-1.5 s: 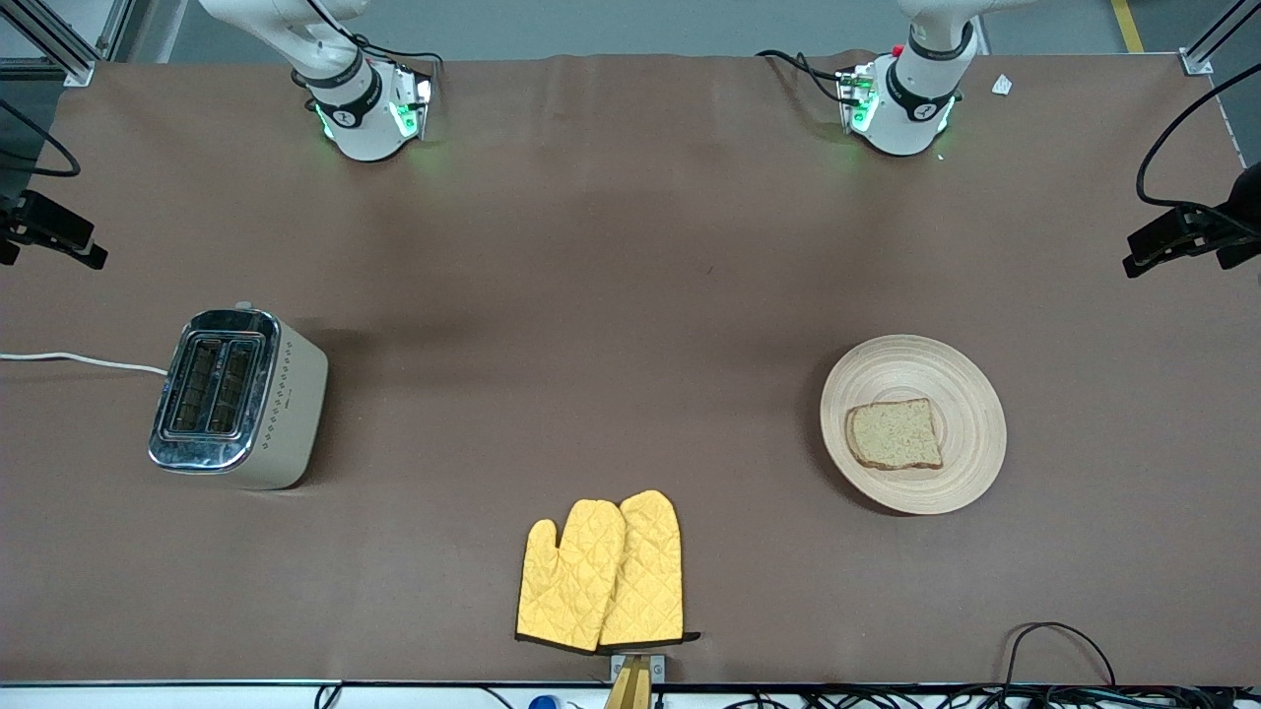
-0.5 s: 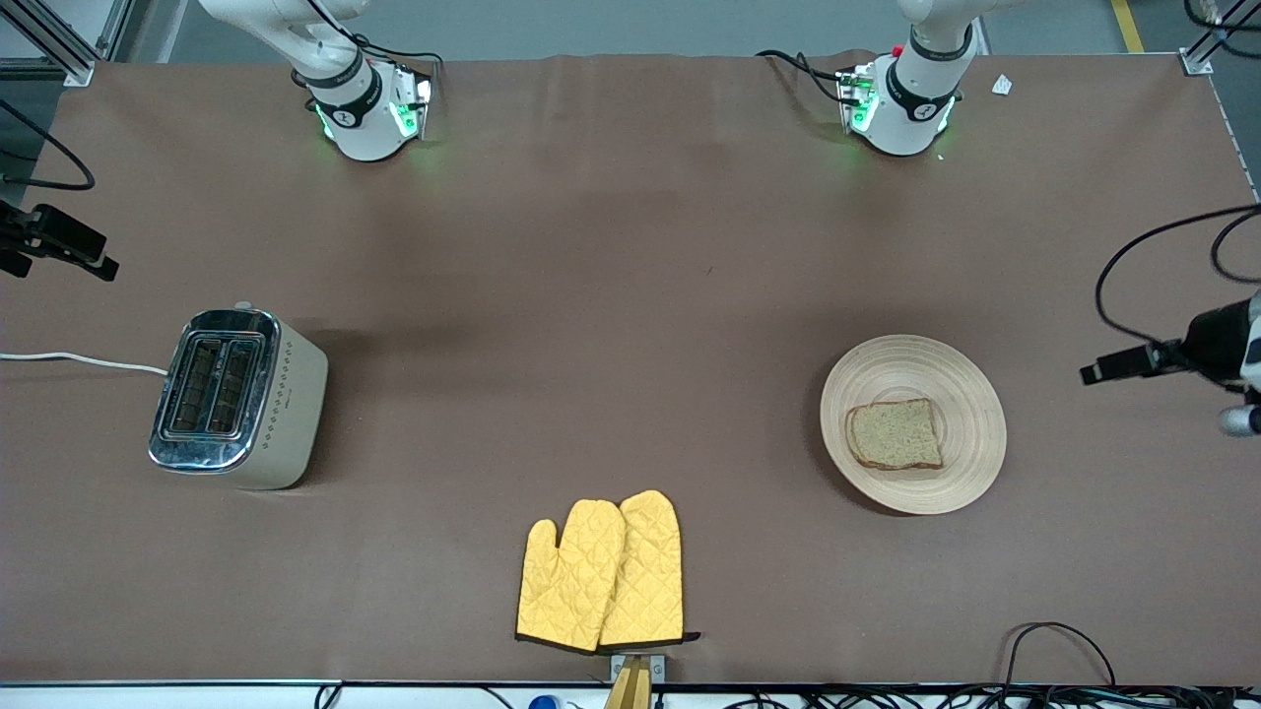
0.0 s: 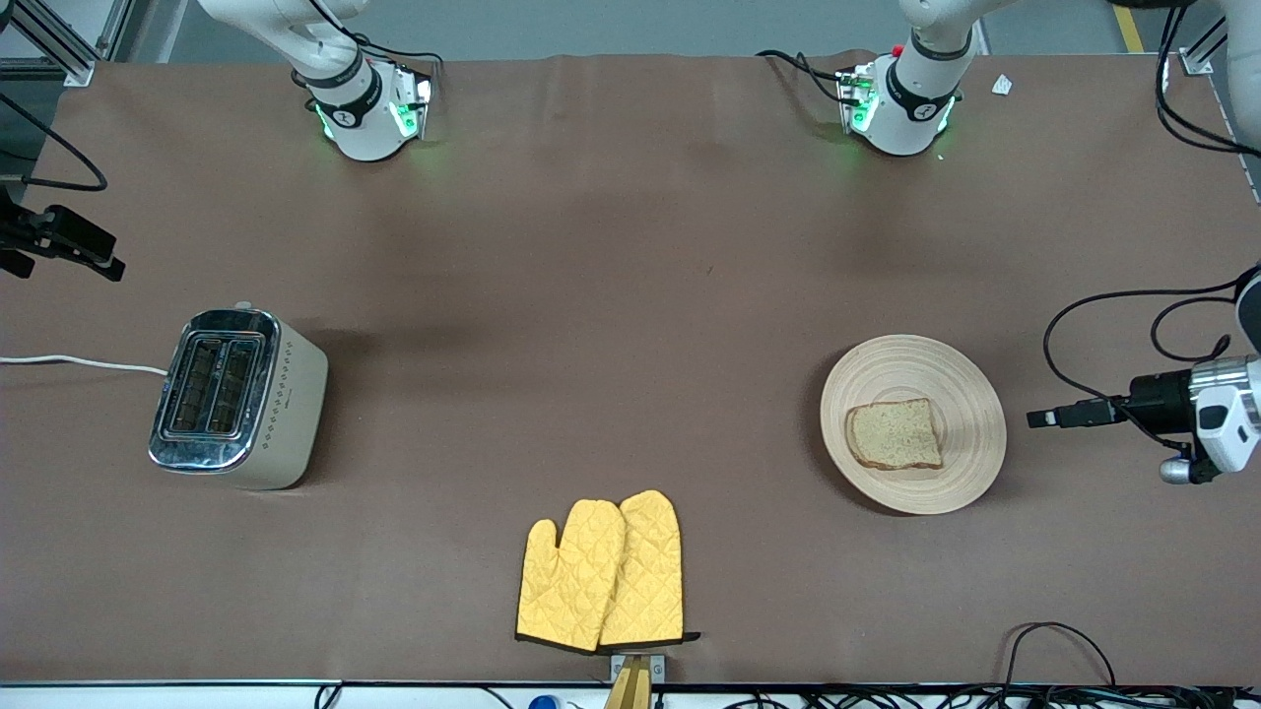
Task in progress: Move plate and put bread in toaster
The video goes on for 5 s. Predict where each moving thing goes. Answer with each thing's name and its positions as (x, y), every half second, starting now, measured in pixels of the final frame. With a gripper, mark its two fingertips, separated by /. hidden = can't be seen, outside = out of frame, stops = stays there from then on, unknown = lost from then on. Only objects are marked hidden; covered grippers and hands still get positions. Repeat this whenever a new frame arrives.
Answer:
round wooden plate: (912, 423) (912, 423) (912, 423) (910, 424) (899, 425) (837, 422) (736, 405) (646, 377) (580, 352) (563, 342) (565, 345)
slice of bread: (895, 435) (895, 435) (895, 435) (891, 437) (877, 439) (813, 436) (711, 419) (623, 391) (560, 366) (543, 355) (546, 356)
robot's left gripper: (1029, 421)/(1053, 416) (1025, 442)/(1041, 442) (994, 446)/(1002, 446) (984, 444)/(989, 446) (985, 445)/(986, 446) (921, 448)/(922, 450) (813, 435)/(814, 437) (707, 400)/(709, 402) (656, 376)/(658, 379) (629, 362)/(631, 364) (633, 375)/(644, 382)
robot's right gripper: (34, 271)/(118, 274) (34, 271)/(118, 274) (34, 271)/(118, 274) (34, 271)/(118, 274) (34, 270)/(118, 274) (34, 270)/(118, 274) (31, 267)/(116, 271) (28, 266)/(113, 270) (28, 265)/(113, 269) (101, 274)/(181, 272) (270, 333)/(335, 335)

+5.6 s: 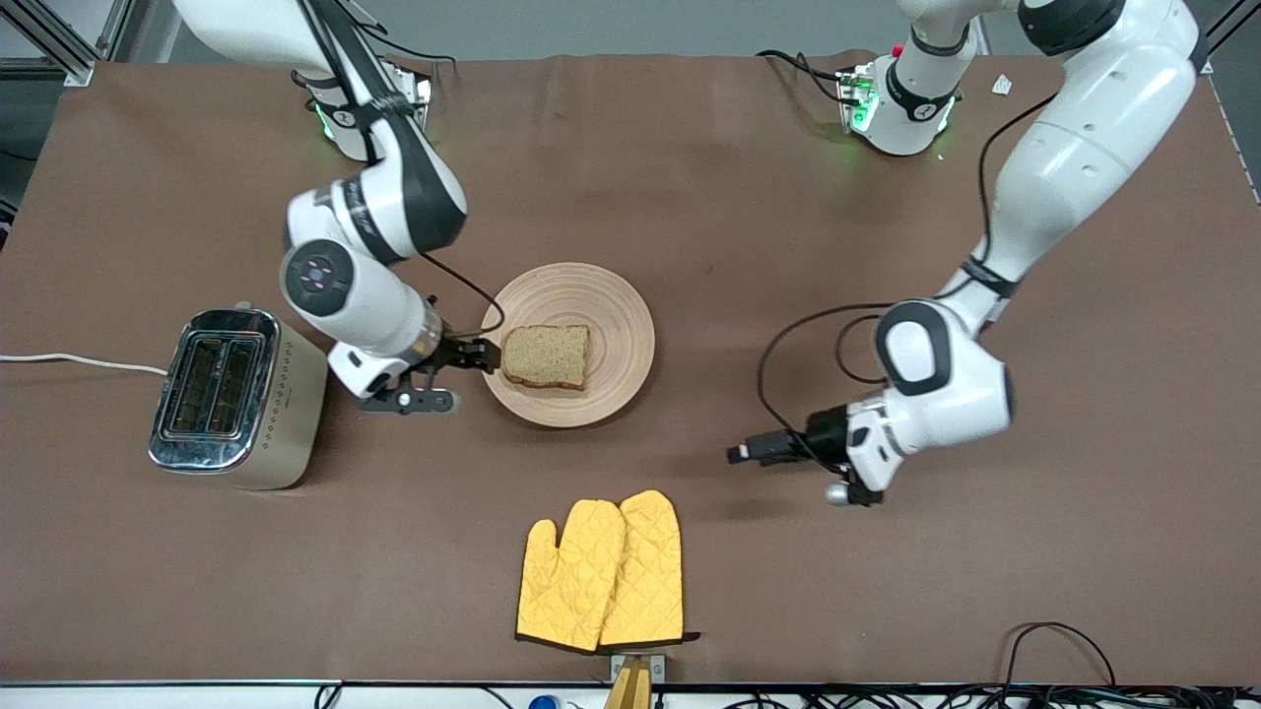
slice of bread: (546, 356) (546, 356) (546, 356) (547, 358) (536, 360) (432, 354) (236, 338) (184, 335) (155, 338) (169, 346) (185, 353)
robot's left gripper: (731, 458)/(760, 461) (859, 478)/(905, 477) (946, 435)/(1011, 438) (1033, 400)/(1108, 396) (1096, 334)/(1170, 321) (1073, 254)/(1154, 242) (1031, 224)/(1113, 216) (1033, 228)/(1114, 220) (1034, 232)/(1115, 223) (1032, 237)/(1112, 228) (1027, 244)/(1106, 235)
robot's right gripper: (437, 368)/(490, 368) (480, 376)/(520, 376) (488, 370)/(522, 370) (504, 366)/(520, 367) (511, 361)/(513, 361) (400, 353)/(404, 353) (205, 360)/(210, 360) (169, 362)/(173, 363) (121, 363)/(126, 364) (150, 370)/(154, 371) (165, 384)/(172, 385)

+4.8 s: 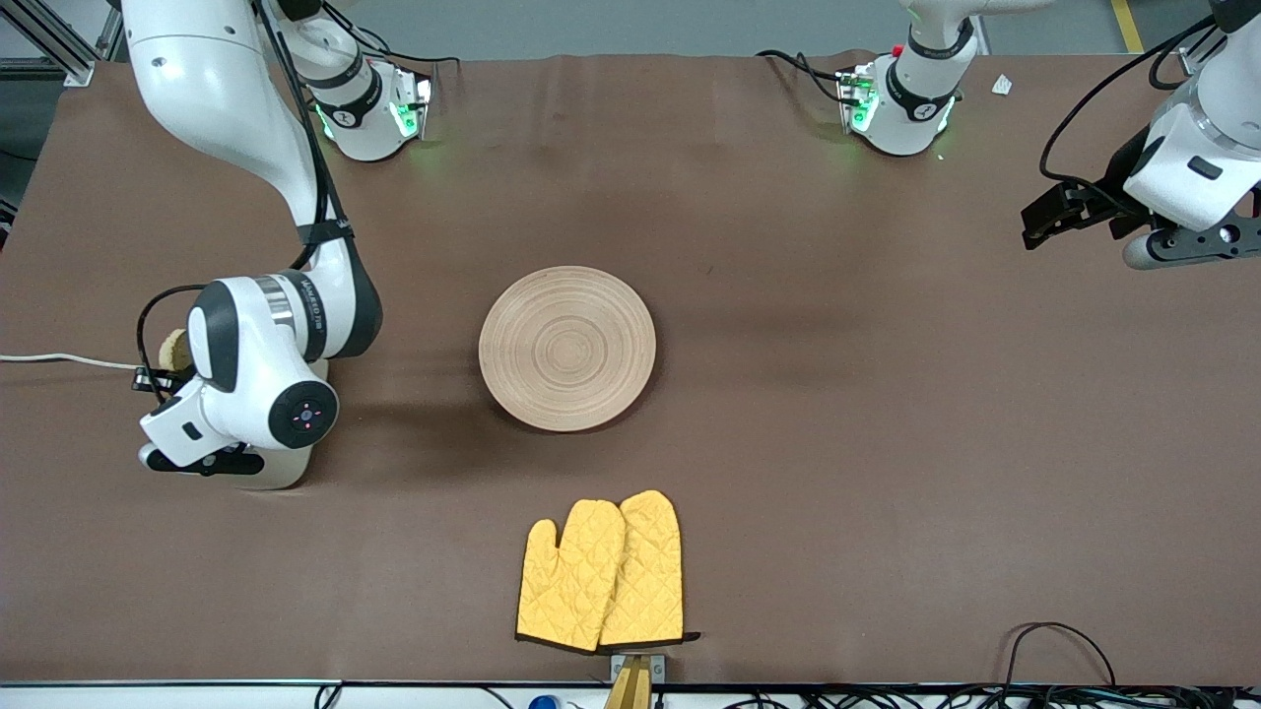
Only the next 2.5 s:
slice of bread: (185, 353) hidden (219, 390) stops
robot's right gripper: (164, 379)/(168, 379) (162, 383)/(196, 389) (122, 355)/(206, 369) (54, 353)/(132, 371) (10, 310)/(88, 322) (16, 232)/(91, 239)

